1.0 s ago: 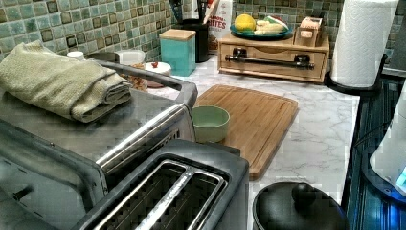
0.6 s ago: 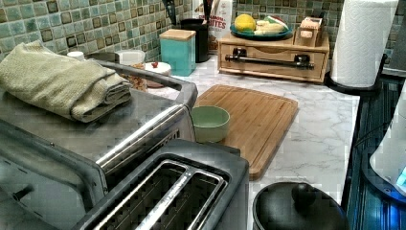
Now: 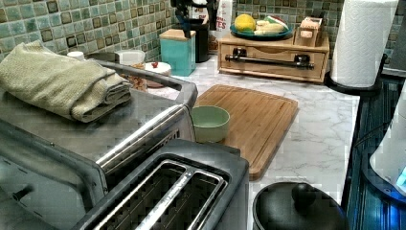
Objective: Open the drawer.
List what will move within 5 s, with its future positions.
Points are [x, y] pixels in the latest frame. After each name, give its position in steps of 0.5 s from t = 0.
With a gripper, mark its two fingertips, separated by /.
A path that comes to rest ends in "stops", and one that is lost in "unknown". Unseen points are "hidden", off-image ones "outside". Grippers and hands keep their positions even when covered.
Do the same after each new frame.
black robot gripper: [188, 37]/[213, 30] [203, 46]/[217, 35] [227, 54]/[237, 40] [244, 52]/[251, 37] [252, 48]/[259, 34] [253, 52]/[261, 38] [254, 58]/[262, 44] [257, 71]/[264, 56] [259, 81]/[266, 65] [261, 82]/[267, 66] [256, 86]/[264, 70]

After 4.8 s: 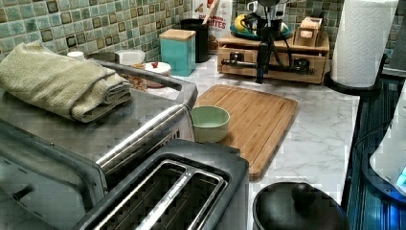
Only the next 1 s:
wooden drawer with black handle: [273, 61] [269, 67] [265, 72]
black robot gripper: [259, 83]/[266, 67] [252, 91]/[260, 74] [245, 98]/[255, 82]

